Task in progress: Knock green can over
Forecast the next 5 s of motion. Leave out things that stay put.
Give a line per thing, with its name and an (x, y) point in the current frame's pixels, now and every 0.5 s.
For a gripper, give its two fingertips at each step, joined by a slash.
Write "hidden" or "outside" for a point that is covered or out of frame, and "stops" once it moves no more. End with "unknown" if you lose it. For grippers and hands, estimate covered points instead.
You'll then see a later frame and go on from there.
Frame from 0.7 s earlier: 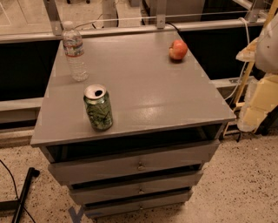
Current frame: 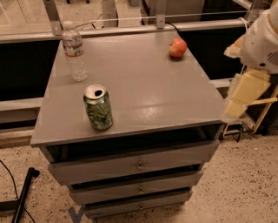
green can: (99, 108) (99, 108) (99, 108) (99, 108) (99, 108) (99, 108) (99, 108) (99, 108) (99, 108) (99, 107) (103, 101)
robot gripper: (227, 119)/(225, 53) (160, 90)/(170, 38) (135, 80)/(148, 34) (132, 81)/(146, 35) (130, 84)/(148, 39) (125, 95)/(142, 47) (120, 107)/(134, 57) (107, 112)/(119, 67) (94, 118)/(104, 77) (86, 119)/(94, 88) (91, 109)/(98, 86)

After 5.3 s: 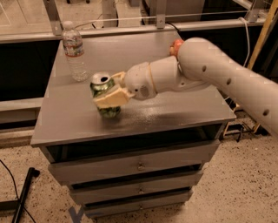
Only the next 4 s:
green can: (106, 95) (109, 89) (112, 83) (114, 81) (112, 87) (106, 85) (107, 79) stops
robot gripper: (95, 101)/(101, 82) (101, 98)/(106, 79) (106, 94)/(110, 77) (109, 94)/(112, 76) (109, 101)/(108, 80) (108, 108)/(105, 67) (107, 111)/(104, 62) (112, 106)/(112, 55) (122, 95)/(128, 37)

